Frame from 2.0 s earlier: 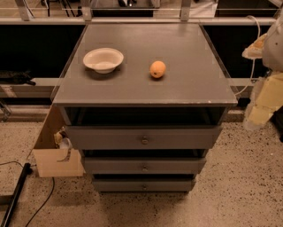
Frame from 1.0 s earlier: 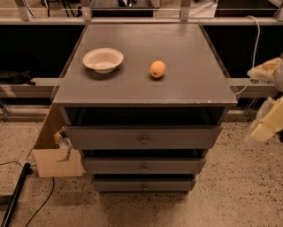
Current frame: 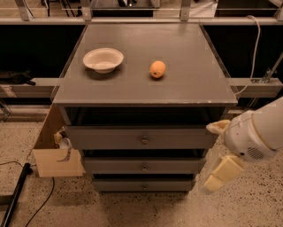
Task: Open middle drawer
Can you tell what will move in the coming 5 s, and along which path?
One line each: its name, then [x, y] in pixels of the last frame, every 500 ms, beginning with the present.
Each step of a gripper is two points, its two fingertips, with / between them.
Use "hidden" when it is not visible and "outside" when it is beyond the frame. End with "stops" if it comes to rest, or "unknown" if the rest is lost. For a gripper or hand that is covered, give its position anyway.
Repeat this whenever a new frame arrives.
robot gripper: [207, 127]/[204, 191] [200, 133]/[197, 194] [193, 138]/[190, 198] [188, 143]/[184, 199] [187, 145]/[180, 195] [187, 145]/[181, 194] [186, 146]/[180, 196] [183, 155]/[176, 203] [180, 159]/[173, 203] [180, 160]/[174, 204] [182, 161]/[176, 204]

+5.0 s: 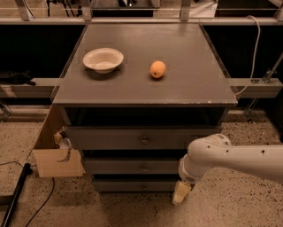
gray drawer with metal knob: [145, 163] [145, 163] [145, 163] [145, 163] [145, 163] [145, 163] [145, 164] [144, 167] stops
robot gripper: [182, 161]/[176, 204] [179, 160]/[173, 202] [176, 160]/[171, 201] [174, 160]/[170, 198] [175, 161]/[171, 192] [175, 162]/[171, 186] [176, 166]/[173, 178] [177, 169]/[174, 180] [179, 172]/[176, 181] [178, 171]/[176, 182] [178, 168]/[175, 184]

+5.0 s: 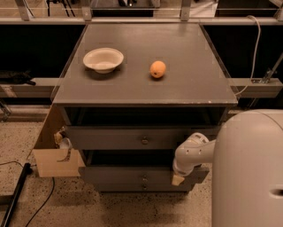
gray drawer with metal knob: [144, 168] [144, 169] [144, 172] [144, 175] [144, 176] [144, 176] [144, 176] [144, 180] [144, 183] stops
robot gripper: [178, 168]/[175, 184] [180, 163]/[176, 195] [182, 170]/[176, 197] [183, 179]/[179, 197] [182, 181]/[179, 194] [182, 171]/[178, 204] [184, 175]/[181, 215] [187, 185]/[182, 215] [186, 192]/[183, 209] [186, 192]/[183, 209] [186, 189]/[183, 213]

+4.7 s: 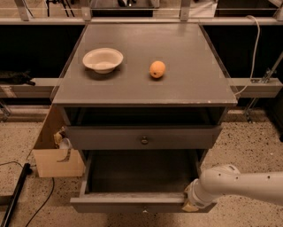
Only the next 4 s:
robot gripper: [186, 192]/[183, 209] [186, 187]/[183, 215] [186, 183]/[183, 220] [185, 184]/[183, 221] [185, 192]/[184, 215] [187, 197]/[185, 215] stops

